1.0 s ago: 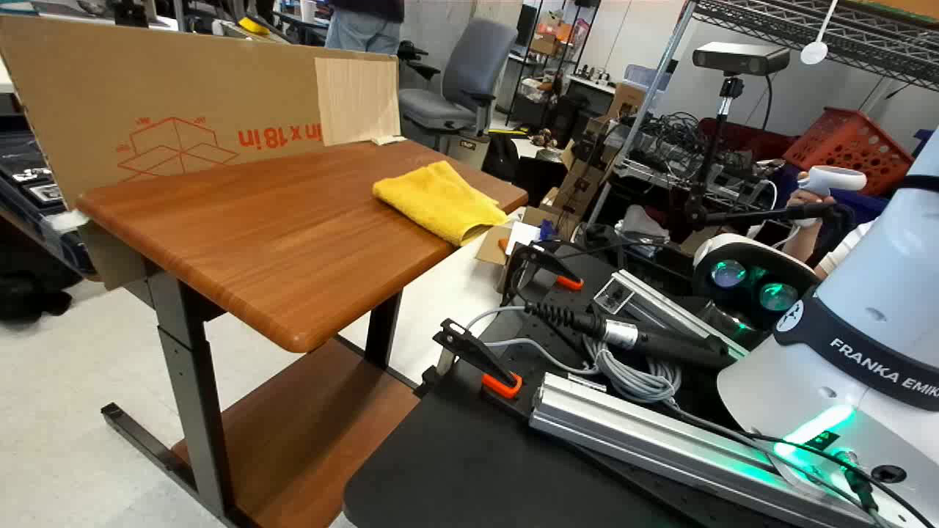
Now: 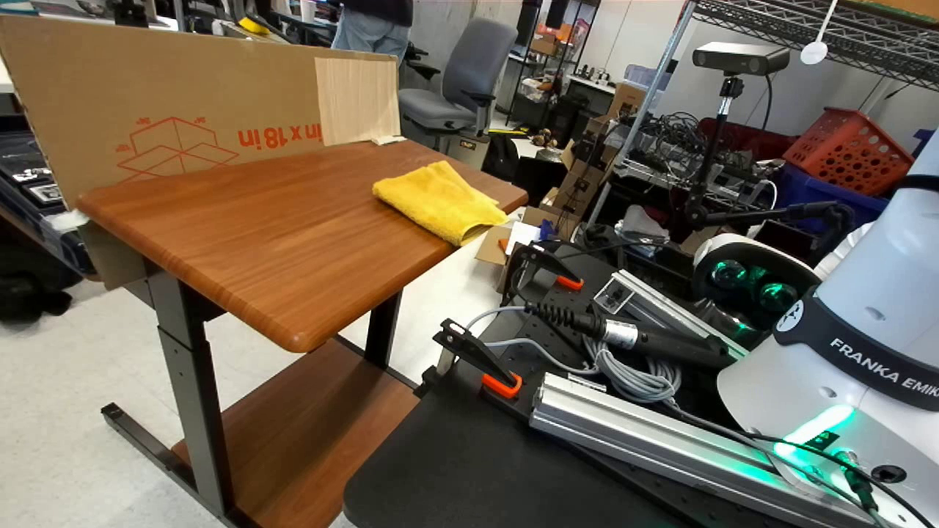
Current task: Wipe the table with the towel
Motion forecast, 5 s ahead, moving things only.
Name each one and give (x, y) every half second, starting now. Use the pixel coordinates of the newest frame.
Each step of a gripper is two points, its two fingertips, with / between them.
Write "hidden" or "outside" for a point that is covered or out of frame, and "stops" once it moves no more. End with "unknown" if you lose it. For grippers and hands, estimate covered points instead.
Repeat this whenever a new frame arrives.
yellow towel: (439, 202) (439, 202) (439, 203) (439, 203) (440, 201) (427, 191) (393, 183) (353, 194) (359, 201) (346, 204) (299, 210)
gripper: (552, 30)/(531, 12) (509, 131)/(477, 123) (509, 154)/(477, 150) (490, 174)/(459, 175) (468, 212)/(437, 218) (465, 204)/(431, 207) (422, 198)/(382, 200) (389, 210)/(345, 214) (400, 211)/(360, 217) (385, 218)/(344, 226) (355, 251)/(311, 269)

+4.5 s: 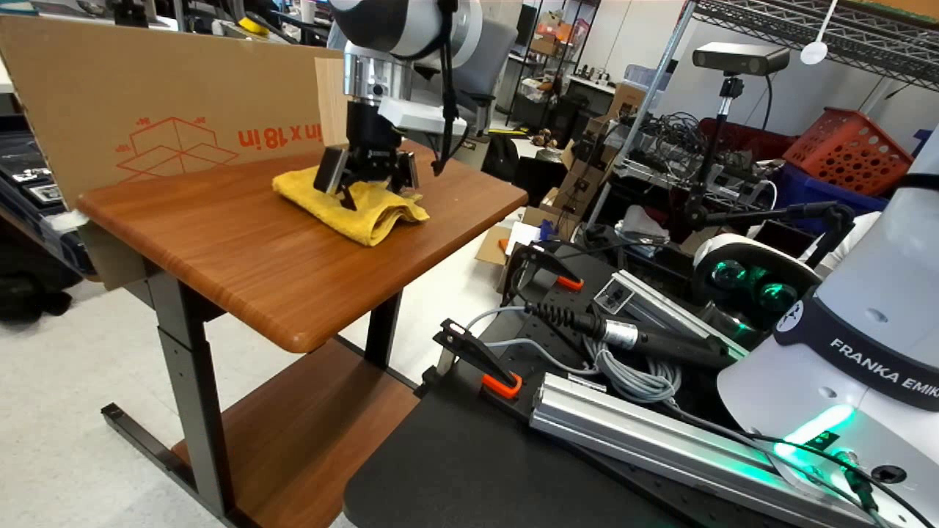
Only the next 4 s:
yellow towel: (349, 204) (302, 210) (255, 216) (277, 188) (359, 161) (421, 168) (436, 188) (406, 209) (377, 229)
gripper: (387, 217)/(346, 224) (357, 250)/(313, 267) (319, 243)/(262, 252) (299, 208)/(238, 203) (396, 175)/(354, 168) (444, 184)/(406, 179) (485, 210)/(448, 212) (449, 233)/(412, 240) (409, 211)/(370, 219)

